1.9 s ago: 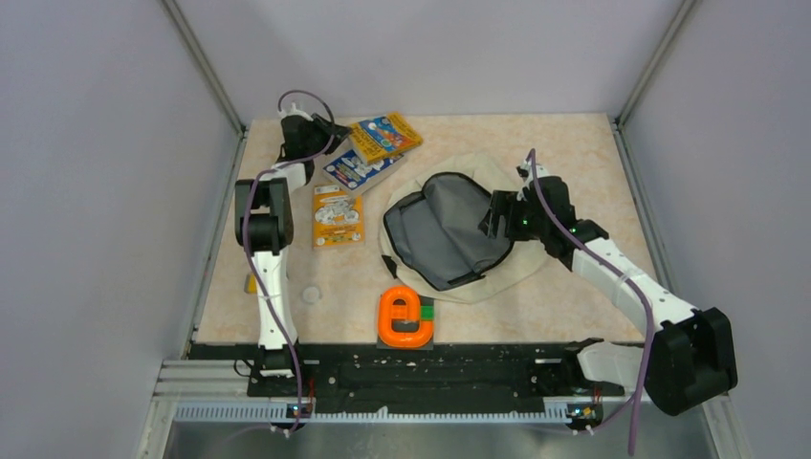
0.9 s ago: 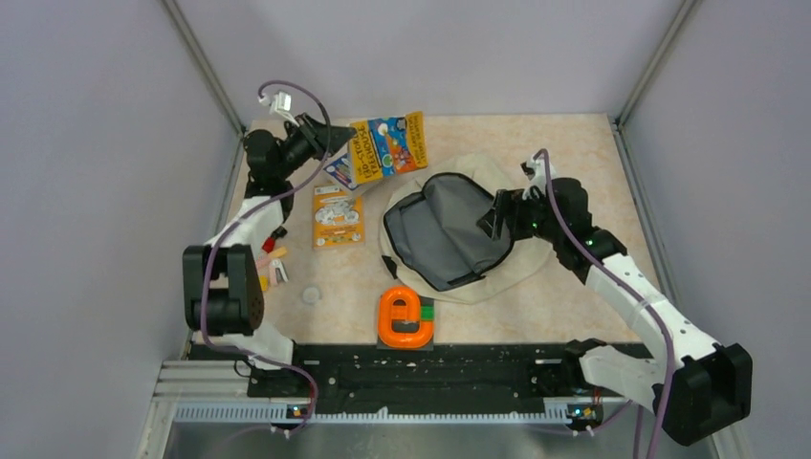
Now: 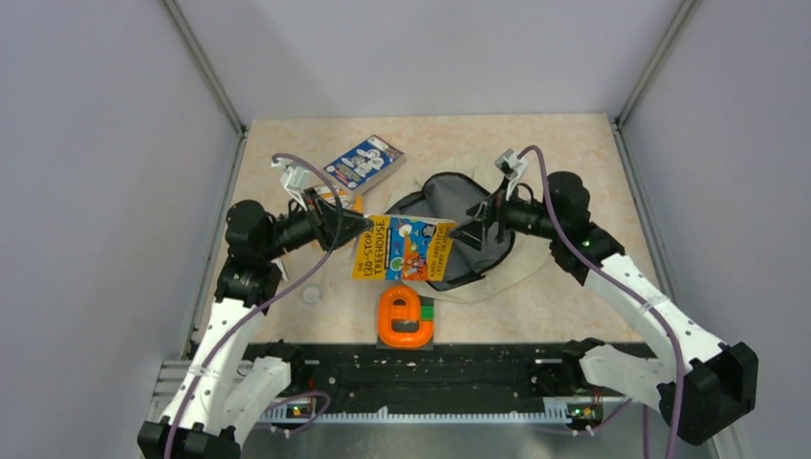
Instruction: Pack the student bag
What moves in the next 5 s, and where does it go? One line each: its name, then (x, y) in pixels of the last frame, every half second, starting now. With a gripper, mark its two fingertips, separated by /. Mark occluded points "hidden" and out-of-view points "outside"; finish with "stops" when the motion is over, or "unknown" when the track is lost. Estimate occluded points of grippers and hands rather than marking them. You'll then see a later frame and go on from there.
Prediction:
yellow Treehouse book: (404, 249) (408, 236) (408, 236) (410, 235) (412, 237) (409, 240) (402, 236) (388, 229) (382, 227) stops
robot's left gripper: (369, 217)/(371, 219) (364, 207)/(366, 210) (362, 204)/(363, 207) (357, 209)/(371, 223) (368, 227)/(375, 238) (377, 238)/(380, 246) (379, 235)/(380, 237) (362, 233)/(366, 232) (360, 236)/(364, 234) stops
robot's right gripper: (447, 231)/(465, 211) (443, 242)/(451, 226) (442, 236)/(442, 229) (446, 236)/(446, 233) (447, 238)/(448, 234) (445, 239)/(445, 235) (442, 218)/(454, 205) (477, 205)/(506, 205) (487, 215)/(516, 210) (454, 246)/(477, 233) (455, 244)/(468, 235)

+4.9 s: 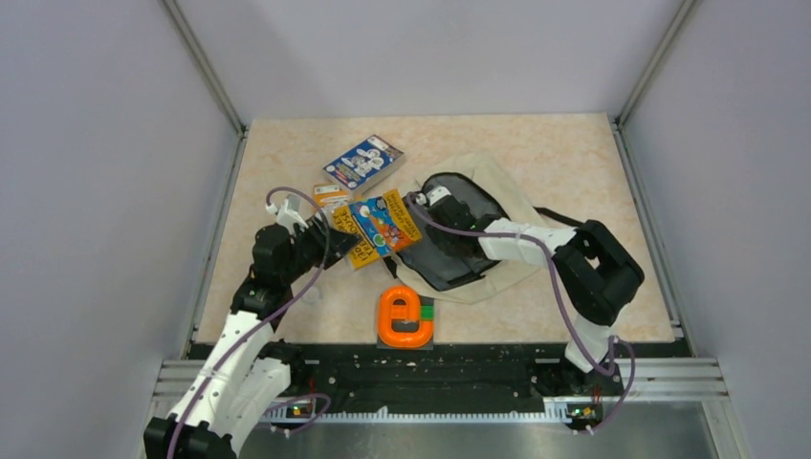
yellow Treehouse book: (376, 228) (394, 233) (413, 236) (434, 231) (451, 220) (461, 220) stops
robot's left gripper: (357, 239)/(360, 237) (365, 239)/(368, 236) (391, 240)/(393, 237) (422, 232)/(424, 229) (446, 225)/(449, 222) (443, 231)/(456, 223) (410, 217)/(436, 214) (332, 213)/(360, 202) (309, 182)/(327, 164) (313, 168)/(330, 151) (321, 174)/(336, 158)
robot's right gripper: (450, 247)/(469, 234) (467, 229)/(468, 229) (470, 218)/(471, 218) (465, 219)/(466, 219) (464, 217)/(464, 217) (464, 217)/(465, 217) (469, 214)/(470, 214) stops

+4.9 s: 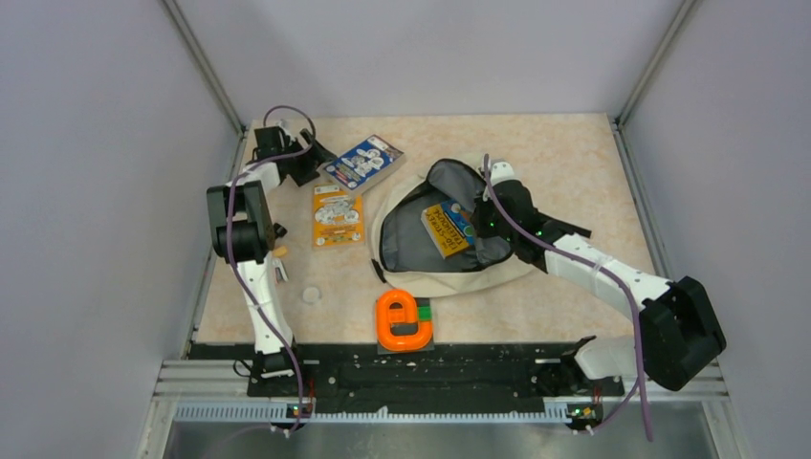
blue book: (364, 164) (367, 164) (370, 164) (369, 153) (371, 151) (384, 194) (396, 230) (397, 228) (394, 223) (390, 217) (378, 213)
robot's left gripper: (320, 174)/(336, 158) (329, 174)/(339, 159) (337, 169)/(338, 167) (332, 155)/(334, 152) (323, 149)/(325, 147) (339, 203)/(341, 204) (345, 215)/(346, 218) (343, 214)/(350, 224) (364, 233)/(370, 244) (371, 234)/(372, 237) (359, 225)/(362, 224)
robot's right gripper: (471, 218)/(472, 217) (471, 218)/(472, 217) (472, 218)/(472, 218) (473, 217)/(475, 217) (461, 215)/(492, 209) (442, 211)/(461, 195) (422, 228)/(425, 211) (424, 222)/(424, 218) (426, 221)/(426, 216) (425, 218)/(426, 214) (435, 209)/(458, 199)

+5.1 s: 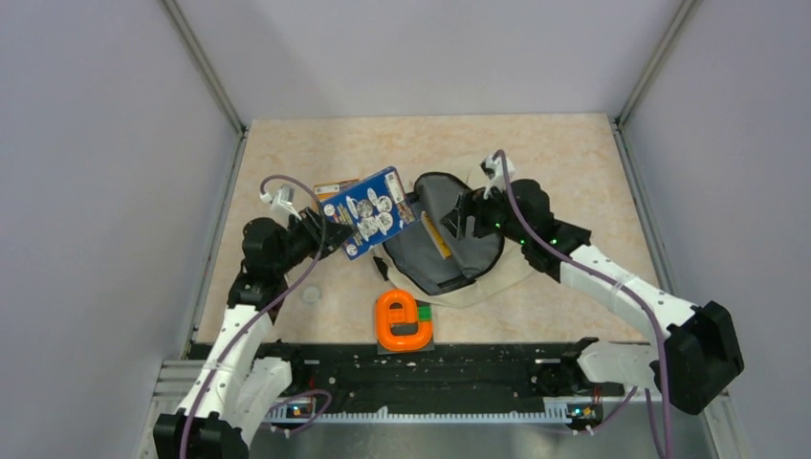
blue book: (369, 213) (356, 224) (357, 226) (370, 228) (387, 230) (407, 230) (429, 230) (437, 228) (443, 227) (447, 226) (452, 225)
robot's left gripper: (352, 230)/(356, 227) (341, 241)/(345, 237) (342, 242)/(346, 239) (351, 243)/(355, 240) (380, 244)/(382, 241) (395, 250)/(397, 246) (419, 243)/(422, 239) (425, 240)/(432, 231) (409, 248)/(420, 240) (434, 234)/(438, 231) (398, 239)/(421, 231)
robot's right gripper: (440, 219)/(466, 210) (433, 242)/(457, 230) (443, 238)/(459, 230) (453, 228)/(453, 228) (455, 217)/(456, 217) (455, 217)/(455, 217) (451, 218)/(452, 218) (449, 218)/(450, 217) (449, 217)/(449, 217) (449, 217)/(449, 217) (455, 220)/(457, 219)

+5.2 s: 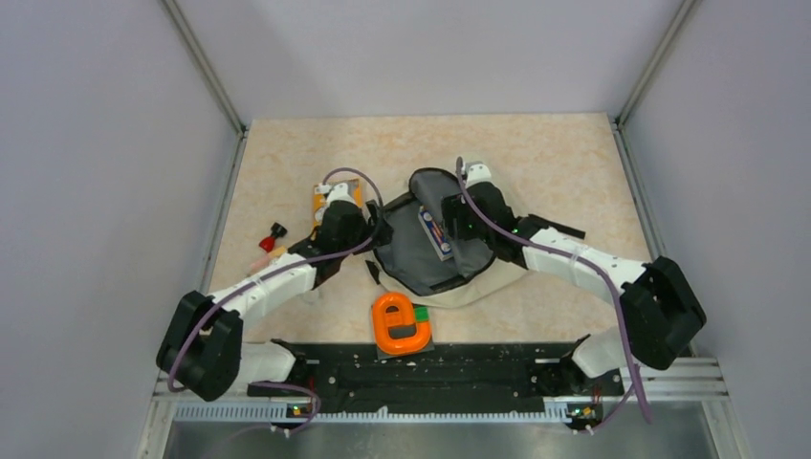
robot's left gripper: (363, 238)/(390, 229) (307, 234)/(332, 216) (309, 240)/(330, 222) (316, 234)/(332, 220) (319, 230)/(327, 224) (320, 229)/(327, 224) (321, 231)/(327, 226) (322, 246)/(336, 236) (303, 239)/(327, 227) (299, 235)/(323, 223) (322, 225)/(336, 218)
robot's right gripper: (444, 223)/(470, 217) (404, 182)/(433, 172) (355, 197)/(378, 190) (347, 208)/(367, 205) (341, 202)/(357, 204) (345, 203)/(353, 203) (345, 203)/(349, 203) (345, 212)/(349, 212) (331, 197)/(334, 197) (348, 193)/(351, 192) (362, 190)/(364, 188)

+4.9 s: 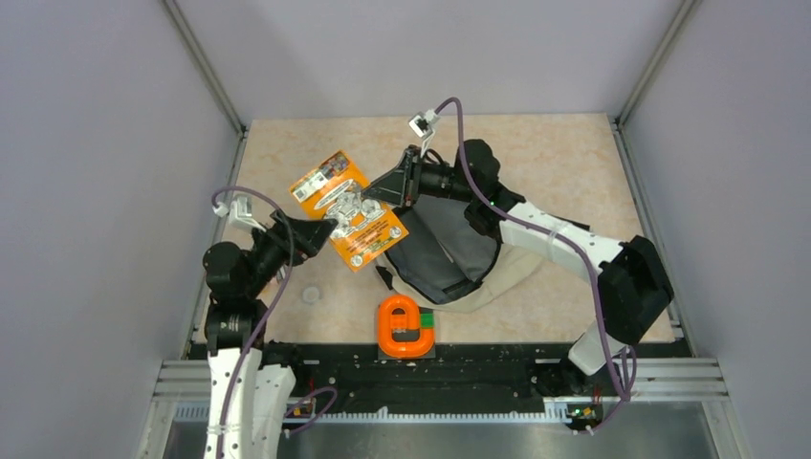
orange book: (348, 212) (348, 214) (346, 211) (351, 212) (372, 228) (392, 244) (401, 258) (396, 262) (390, 266) (374, 250) (359, 238)
robot's left gripper: (319, 227)/(335, 219) (334, 216)/(336, 215) (334, 211)/(335, 211) (334, 211)/(336, 213) (325, 210)/(339, 220) (320, 221)/(344, 230) (347, 235)/(362, 251) (370, 255)/(374, 265) (367, 253)/(369, 257) (331, 235)/(335, 234) (329, 234)/(333, 231)
robot's right gripper: (362, 190)/(364, 188) (366, 192)/(368, 189) (381, 222)/(390, 211) (380, 234)/(382, 223) (391, 227)/(392, 224) (440, 243)/(443, 238) (441, 276)/(442, 271) (435, 297)/(435, 291) (427, 286)/(435, 260) (435, 238)/(462, 219) (423, 234)/(446, 215)

